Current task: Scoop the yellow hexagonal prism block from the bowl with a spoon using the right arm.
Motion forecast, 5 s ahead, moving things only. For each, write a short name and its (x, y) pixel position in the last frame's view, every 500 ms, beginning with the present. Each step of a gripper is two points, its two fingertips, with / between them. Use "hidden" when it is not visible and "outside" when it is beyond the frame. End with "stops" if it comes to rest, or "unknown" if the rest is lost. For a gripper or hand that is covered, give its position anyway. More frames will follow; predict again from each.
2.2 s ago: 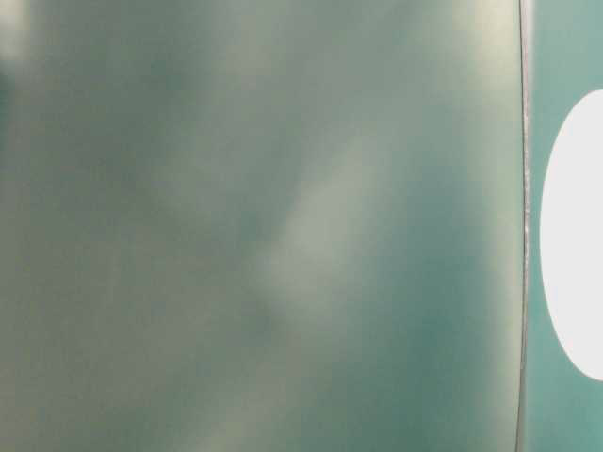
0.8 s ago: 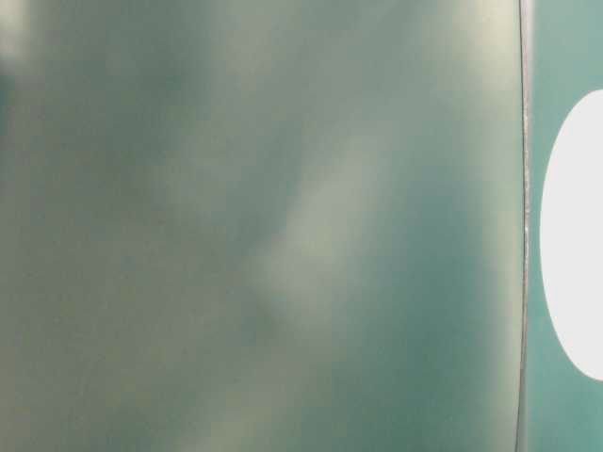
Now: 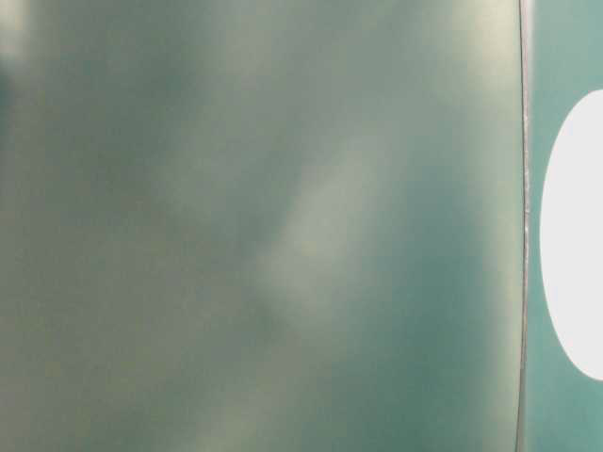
red plastic spoon: hidden hidden hidden hidden hidden (544, 73) (521, 81) (491, 108) (519, 118) (546, 111) (555, 113)
black robot gripper: outside outside outside outside outside outside (472, 14)/(478, 10) (441, 62)/(448, 55) (459, 87)/(465, 79) (503, 91)/(506, 94) (540, 102)/(541, 108)

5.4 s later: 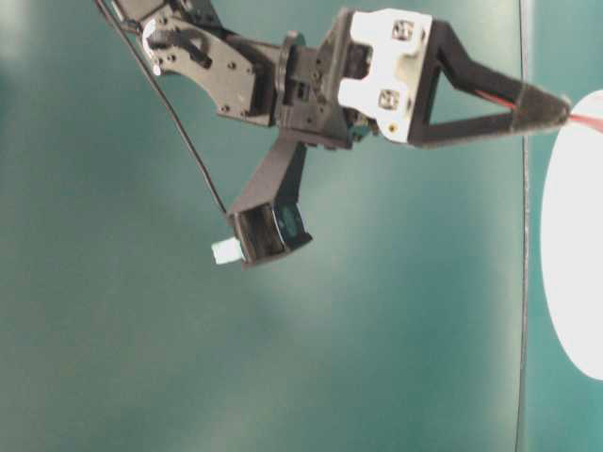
red plastic spoon: (558, 116) (564, 138) (570, 160) (574, 181) (573, 199) (572, 217) (551, 220) (502, 204) (453, 189) (416, 169) (387, 165)
yellow hexagonal block: hidden hidden hidden hidden hidden hidden hidden hidden (438, 251) (418, 237) (386, 234)
black robot gripper: (567, 112)/(567, 119) (566, 133)/(566, 136) (565, 155)/(565, 153) (563, 175)/(564, 170) (560, 192)/(562, 187) (557, 209)/(559, 204) (533, 205)/(536, 202) (479, 174)/(482, 173) (425, 143)/(429, 144) (385, 115)/(388, 119) (357, 111)/(361, 114)

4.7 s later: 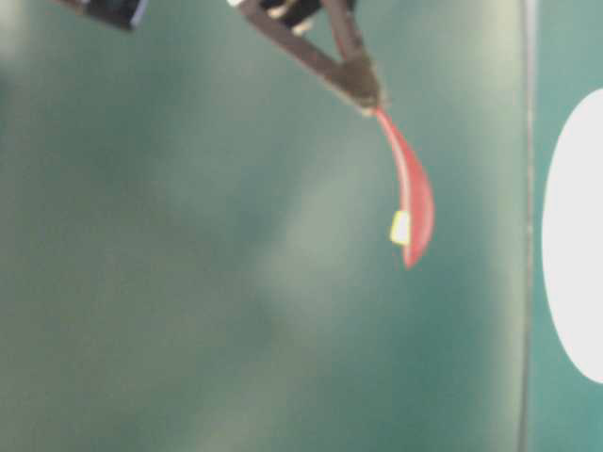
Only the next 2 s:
red plastic spoon: (405, 160) (376, 168) (378, 167) (383, 165) (385, 164)
yellow hexagonal block: (405, 229) (374, 237) (377, 236) (382, 234) (384, 234)
black robot gripper: (372, 105)/(376, 110) (348, 114)/(352, 117) (348, 113)/(352, 116) (352, 111)/(357, 115) (353, 109)/(358, 113)

